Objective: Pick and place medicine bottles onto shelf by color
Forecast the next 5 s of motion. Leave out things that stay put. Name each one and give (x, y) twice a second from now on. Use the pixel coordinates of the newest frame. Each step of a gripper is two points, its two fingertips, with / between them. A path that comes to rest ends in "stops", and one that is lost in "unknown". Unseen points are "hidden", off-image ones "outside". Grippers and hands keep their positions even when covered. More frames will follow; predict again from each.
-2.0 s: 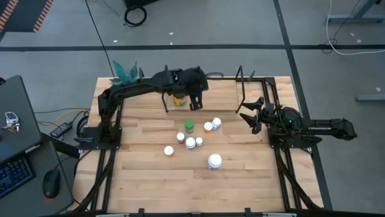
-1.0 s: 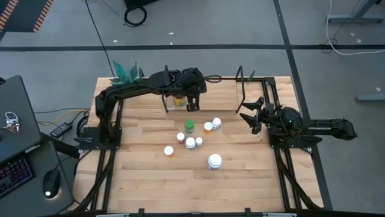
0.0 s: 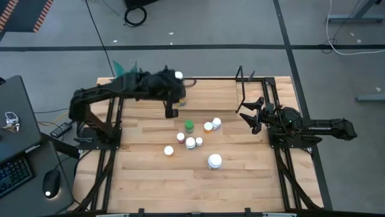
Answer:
robot's left gripper: (185, 95)/(185, 95) (179, 109)/(179, 109) (174, 119)/(174, 120) (167, 123)/(167, 124) (166, 118)/(166, 119) (165, 125)/(165, 126) (167, 129)/(167, 129) (163, 129)/(163, 129) (160, 125)/(160, 125) (160, 122)/(160, 122) (160, 121)/(160, 121)
robot's right gripper: (239, 113)/(241, 104) (239, 113)/(241, 104) (240, 113)/(241, 103) (240, 113)/(241, 104) (240, 113)/(241, 104) (240, 113)/(241, 104) (254, 103)/(256, 92) (244, 107)/(245, 97) (231, 116)/(230, 106) (224, 129)/(223, 119) (221, 137)/(221, 124)

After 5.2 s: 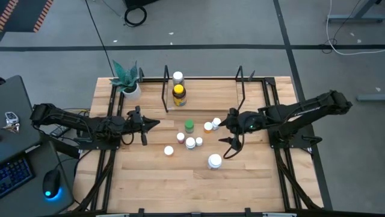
large white-capped bottle: (215, 162) (215, 162) (215, 162) (215, 162) (215, 162) (215, 162) (217, 154) (220, 141) (223, 129) (225, 111) (226, 96)
robot's right gripper: (218, 141)/(218, 126) (213, 149)/(212, 133) (213, 155)/(211, 139) (215, 168)/(210, 153) (216, 166)/(213, 154) (216, 165)/(213, 154) (218, 156)/(216, 145) (221, 144)/(220, 133) (224, 133)/(224, 122) (224, 112)/(226, 102) (223, 97)/(226, 88)

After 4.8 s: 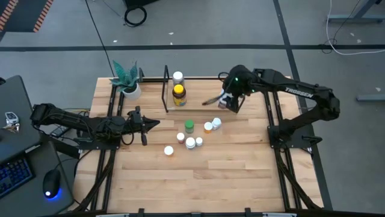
large white-capped bottle: (226, 99) (226, 92) (223, 82) (224, 80) (227, 80) (227, 92) (227, 96) (224, 84) (227, 79) stops
robot's right gripper: (223, 100)/(226, 91) (223, 92)/(227, 83) (219, 82)/(223, 74) (220, 79)/(225, 72) (223, 79)/(228, 72) (222, 91)/(226, 84) (223, 96)/(227, 88) (221, 84)/(225, 77) (223, 78)/(227, 71) stops

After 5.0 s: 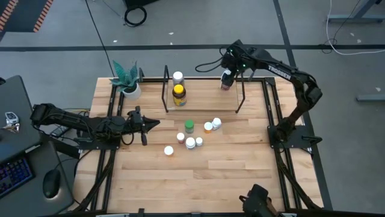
robot's right gripper: (222, 79)/(228, 69) (221, 80)/(227, 69) (218, 84)/(223, 72) (212, 93)/(216, 81) (209, 104)/(212, 90) (210, 113)/(212, 98) (211, 126)/(212, 111) (211, 128)/(212, 114) (212, 133)/(211, 119) (213, 134)/(212, 120) (216, 129)/(216, 118)

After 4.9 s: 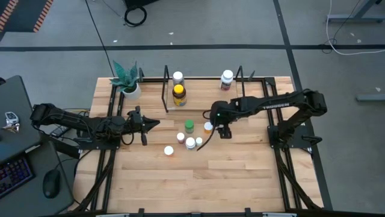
small white bottle: (216, 124) (216, 124) (216, 124) (217, 121) (217, 117) (214, 108) (213, 101) stops
robot's right gripper: (216, 130)/(216, 119) (214, 128)/(213, 118) (216, 129)/(215, 119) (216, 126)/(215, 118) (217, 120)/(217, 113) (214, 110)/(215, 102) (212, 102)/(215, 95) (213, 101)/(217, 95) (212, 102)/(217, 95) (210, 100)/(216, 91) (202, 117)/(204, 105)

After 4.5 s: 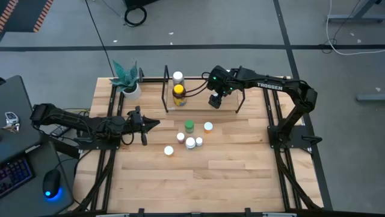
green-capped bottle: (189, 127) (189, 127) (189, 127) (189, 127) (189, 127) (191, 124) (196, 113) (201, 101) (205, 91) (208, 85) (211, 85)
robot's right gripper: (210, 100)/(216, 91) (202, 117)/(204, 105) (187, 128)/(188, 116) (186, 131)/(186, 118) (187, 131)/(187, 119) (188, 126)/(188, 118) (192, 116)/(193, 107) (199, 104)/(201, 95) (203, 91)/(206, 83) (205, 85)/(209, 78) (206, 87)/(210, 80)

